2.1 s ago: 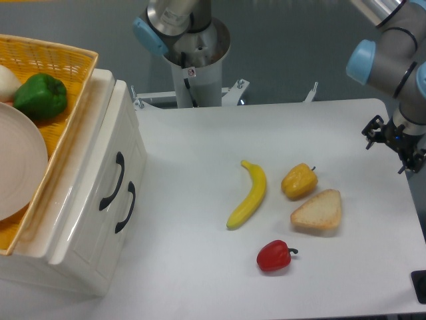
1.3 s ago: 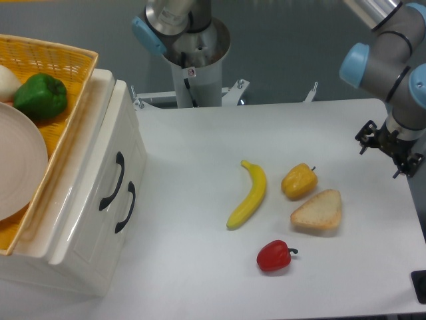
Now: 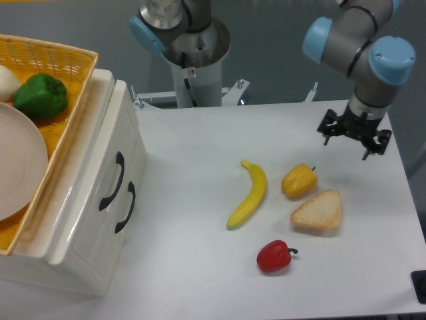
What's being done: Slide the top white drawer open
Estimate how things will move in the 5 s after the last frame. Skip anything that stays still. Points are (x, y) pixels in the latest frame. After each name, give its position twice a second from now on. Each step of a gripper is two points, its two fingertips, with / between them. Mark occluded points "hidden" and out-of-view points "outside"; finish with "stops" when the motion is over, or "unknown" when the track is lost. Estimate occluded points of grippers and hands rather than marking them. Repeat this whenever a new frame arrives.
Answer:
gripper: (365, 157)/(329, 143) (325, 159)/(289, 146) (275, 166)/(240, 151) (225, 178)/(189, 164) (194, 181)/(157, 166) (170, 185)/(131, 171) (162, 188)/(123, 174) (154, 190)/(115, 176) (154, 193)/(116, 179) (153, 194)/(115, 181) (159, 196)/(120, 182)

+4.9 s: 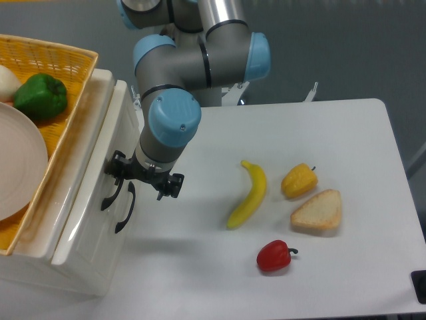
top white drawer: (60, 181) (61, 182) (62, 182) (64, 184) (71, 185) (82, 187) (93, 188) (106, 189) (118, 191) (130, 192) (139, 193)
yellow wicker basket: (30, 133) (30, 133) (30, 134) (31, 135) (31, 136) (31, 136) (31, 136) (31, 136) (31, 136) (33, 137) (36, 140)
green bell pepper: (41, 97) (41, 97) (42, 97) (43, 98) (43, 99) (43, 99) (43, 99) (43, 99) (43, 99) (45, 99) (49, 102)
pale pink plate: (7, 161) (7, 161) (7, 162) (8, 163) (8, 163) (8, 163) (8, 163) (8, 163) (8, 163) (9, 164) (14, 168)
gripper: (158, 195)/(120, 182) (160, 196)/(122, 183) (160, 196)/(121, 182) (163, 199)/(125, 186) (169, 201)/(130, 188) (183, 203)/(144, 190) (193, 205)/(154, 193) (210, 206)/(170, 195) (225, 207)/(185, 197) (240, 209)/(200, 199) (255, 209)/(215, 200)

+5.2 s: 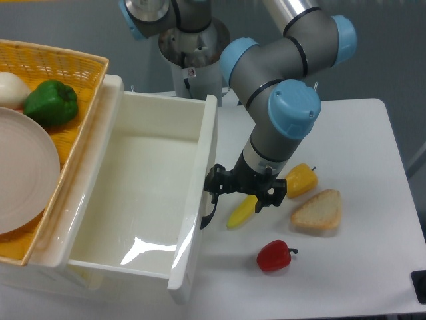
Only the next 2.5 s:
green bell pepper: (51, 103) (51, 103) (58, 105) stops
gripper: (256, 209)/(216, 200) (248, 213)/(210, 204) (256, 214)/(219, 206) (255, 213)/(218, 206) (257, 211)/(222, 204) (300, 207)/(265, 202)

